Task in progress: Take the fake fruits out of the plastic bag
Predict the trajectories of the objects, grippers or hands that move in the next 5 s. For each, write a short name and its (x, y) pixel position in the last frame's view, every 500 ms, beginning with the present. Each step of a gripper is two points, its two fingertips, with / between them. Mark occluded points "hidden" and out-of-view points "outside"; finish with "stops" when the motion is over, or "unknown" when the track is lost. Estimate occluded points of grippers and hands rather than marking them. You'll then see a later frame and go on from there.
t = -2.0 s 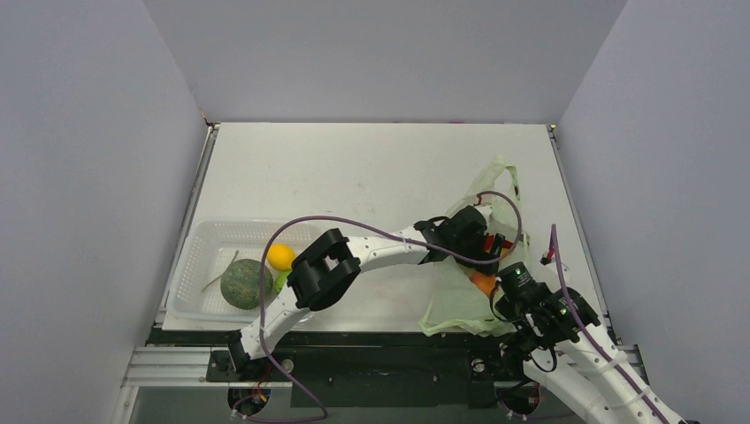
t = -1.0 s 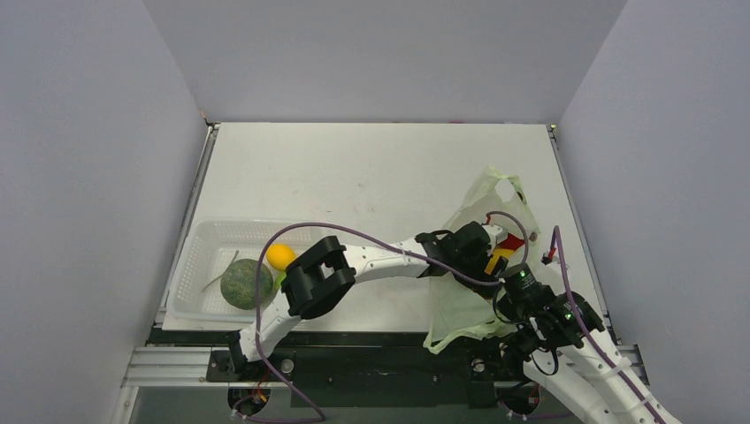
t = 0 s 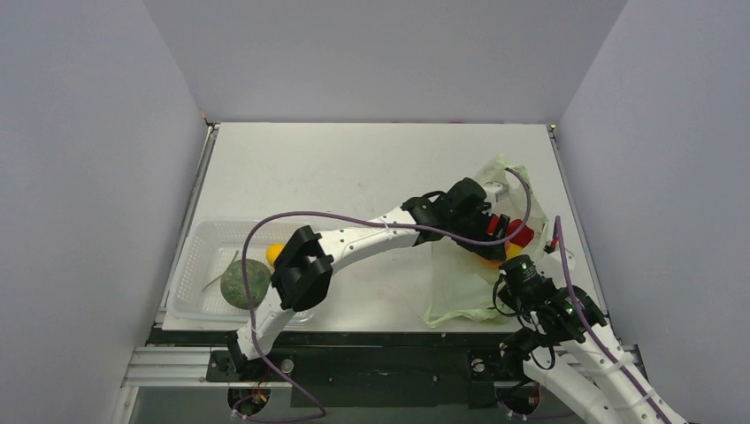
orange peach: (491, 252) hidden hidden (291, 256) (298, 260) (301, 262) hidden hidden (301, 255) hidden hidden
robot's left gripper: (482, 246)/(502, 257) (431, 222)/(453, 235) (283, 243)/(313, 241) (276, 247)/(302, 241) (281, 257)/(311, 250) (285, 246)/(316, 238) (403, 230)/(428, 237) (481, 240)/(495, 247) (467, 221)/(485, 228) (481, 231)/(490, 235) (468, 240)/(484, 245)

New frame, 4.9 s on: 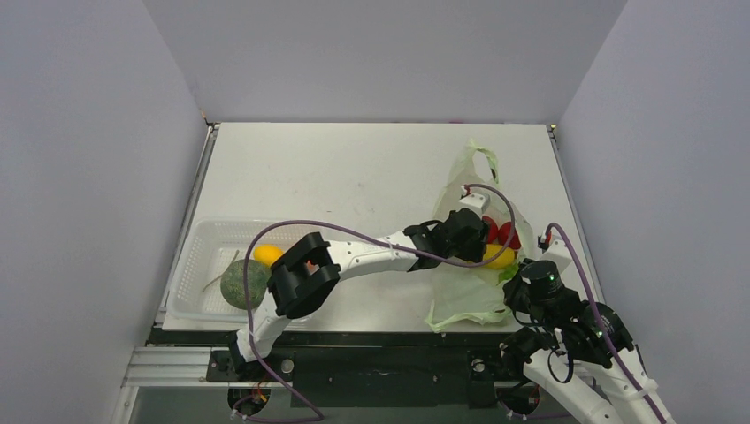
red tomato: (484, 231) hidden hidden (484, 241) (484, 243) (440, 233) (424, 228) hidden hidden hidden (219, 254)
robot's left gripper: (470, 243)/(483, 248) (472, 221)/(497, 228) (474, 220)/(499, 224) (477, 223)/(499, 231) (485, 224)/(504, 235) (444, 225)/(463, 238) (306, 222)/(334, 222) (204, 230)/(229, 214) (201, 250)/(225, 231) (214, 234)/(244, 213) (361, 210)/(380, 213)

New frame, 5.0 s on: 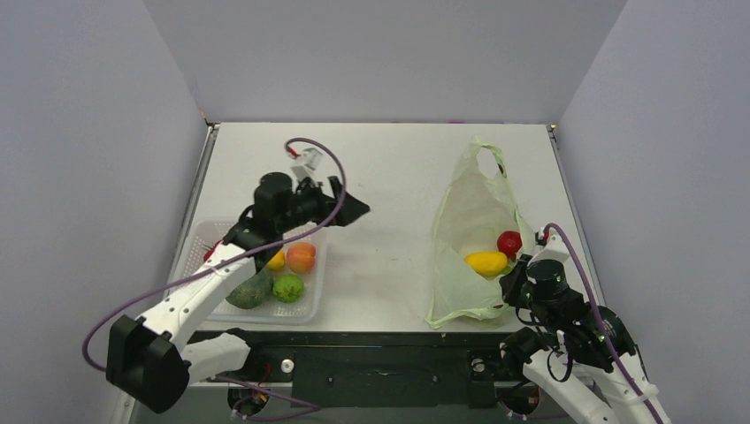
light green plastic bag: (479, 241) (479, 244) (478, 247) (473, 269) (458, 245) (455, 246) (461, 255) (462, 258) (456, 255) (458, 262) (458, 262)
dark red apple: (510, 245) (508, 248) (506, 251) hidden (479, 231) (476, 234) hidden hidden (479, 246) hidden hidden
yellow mango: (486, 264) (487, 265) (488, 267) (486, 271) (466, 248) (458, 243) (448, 269) stops
green grape bunch: (510, 271) hidden hidden hidden hidden hidden (477, 259) (478, 262) (476, 267) stops
robot's left gripper: (346, 204)/(367, 206) (463, 238)/(479, 251) (481, 255)/(493, 263) (458, 283)/(475, 297) (438, 275)/(456, 284) (450, 262)/(469, 272) (449, 272)/(470, 286) (445, 274)/(465, 289) (446, 261)/(469, 279) (435, 275)/(456, 293) (434, 274)/(451, 289)
robot's right gripper: (500, 278)/(500, 278) (498, 279)/(498, 279) (497, 280)/(497, 280) (493, 283)/(493, 283) (483, 253)/(483, 253) (483, 254)/(483, 254) (490, 272)/(490, 272) stops

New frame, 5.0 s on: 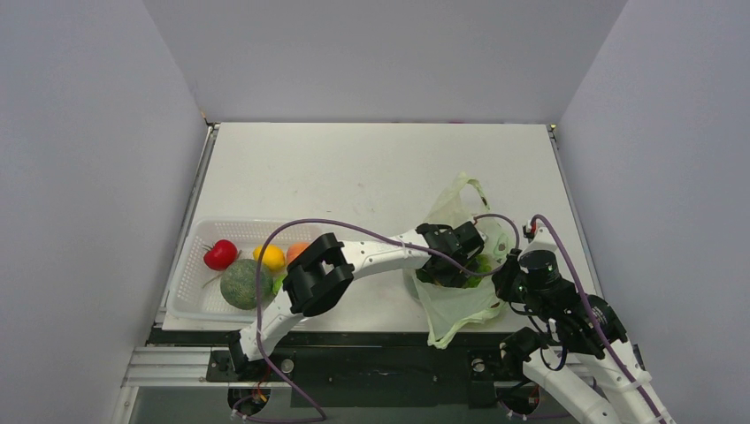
light green plastic bag: (458, 262) (456, 256) (455, 256) (455, 255) (455, 255) (455, 255) (455, 255) (447, 265) (442, 278) (445, 279) (451, 271)
yellow mango: (446, 272) hidden hidden (455, 254) (455, 254) (455, 254) (455, 254) (454, 254) (451, 255) hidden hidden
pale yellow pear: hidden (469, 246) (390, 230) (312, 215) (274, 254) (280, 258) (279, 262) hidden (278, 258) stops
robot's left gripper: (434, 274)/(451, 289) (446, 261)/(465, 275) (444, 250)/(463, 264) (338, 215)/(360, 215) (258, 248)/(278, 235) (259, 256)/(284, 240) (280, 238)/(303, 227) (409, 241)/(427, 247) (442, 274)/(457, 283) (415, 266)/(437, 279) (414, 273)/(432, 285)
robot's right gripper: (491, 276)/(491, 276) (489, 273)/(489, 273) (489, 272)/(489, 272) (489, 272)/(489, 272) (489, 272)/(489, 272) (489, 272)/(489, 272) (488, 272)/(488, 272) (472, 284)/(472, 284) (462, 294)/(462, 294) (465, 293)/(465, 293) (470, 291)/(470, 291)

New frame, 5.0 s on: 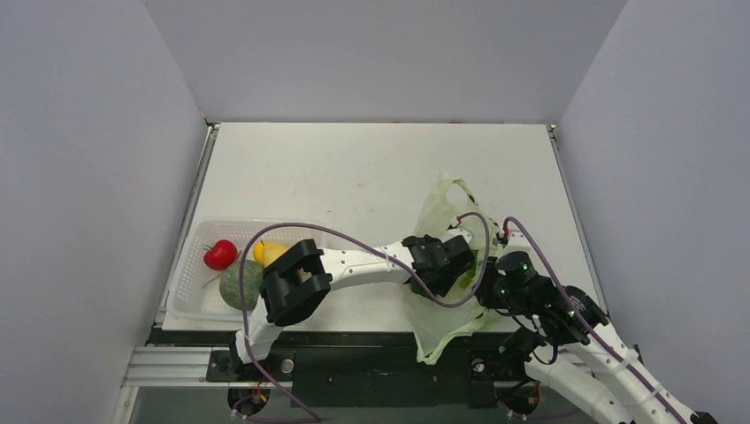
light green plastic bag: (451, 271) (454, 260) (451, 258) (451, 258) (451, 258) (451, 258) (451, 266) (451, 274) (452, 282) (455, 284) (458, 287)
yellow mango: hidden (456, 253) (455, 254) (455, 254) (455, 254) (455, 255) (456, 259) (456, 264) stops
dark green avocado: (422, 285) (441, 278) (423, 257) (346, 230) (258, 244) (252, 250) stops
green grape bunch: (468, 274) (474, 267) (475, 267) (475, 267) (475, 267) (474, 268) (472, 274) (469, 280) (467, 285) stops
bumpy light green fruit: hidden (288, 287) (288, 287) (288, 287) (288, 287) (287, 290) (287, 294) (286, 298) stops
robot's left gripper: (421, 271)/(438, 284) (446, 262)/(464, 274) (427, 236)/(444, 245) (304, 210)/(324, 205) (228, 238)/(247, 225) (219, 246)/(249, 227) (271, 224)/(296, 216) (389, 250)/(403, 263) (453, 288)/(466, 307) (457, 286)/(473, 299) (444, 283)/(459, 291)
robot's right gripper: (472, 289)/(472, 289) (485, 279)/(485, 279) (486, 277)/(486, 277) (486, 277)/(486, 277) (486, 277)/(486, 277) (486, 277)/(486, 277) (495, 261)/(495, 261) (464, 307)/(464, 307) (474, 305)/(491, 309) (486, 310)/(486, 310) (481, 311)/(481, 311)

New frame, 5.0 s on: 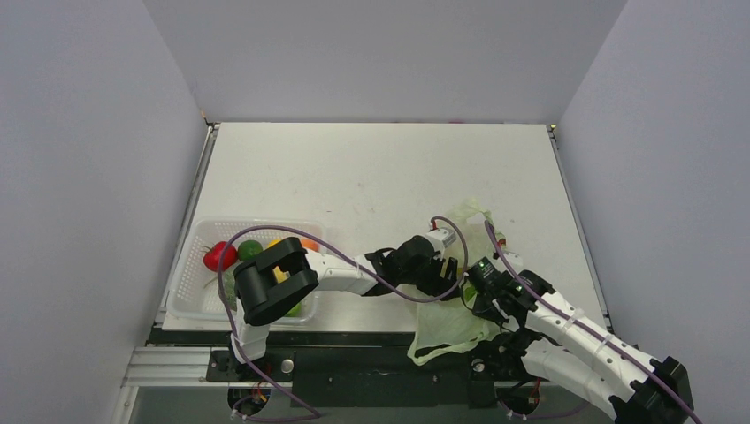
light green plastic bag: (458, 287) (453, 270) (449, 262) stops
yellow mango: (454, 268) (456, 255) hidden hidden hidden hidden hidden hidden hidden (453, 244) (453, 244)
green grape bunch: (469, 290) (467, 275) (463, 265) (464, 262) (467, 258) (466, 257) (465, 257) hidden hidden hidden hidden
robot's left gripper: (444, 284)/(459, 292) (428, 271)/(443, 276) (459, 249)/(472, 254) (457, 256)/(472, 260) (473, 254)/(475, 254) (471, 255)/(472, 255) (466, 244)/(466, 244) (385, 210)/(386, 210) (251, 226)/(251, 226) (245, 246)/(262, 233) (268, 225)/(295, 211)
robot's right gripper: (481, 313)/(481, 313) (466, 286)/(466, 286) (472, 284)/(472, 284) (476, 291)/(476, 291) (477, 291)/(477, 291) (478, 289)/(478, 289) (481, 287)/(481, 287) (481, 287)/(481, 287) stops

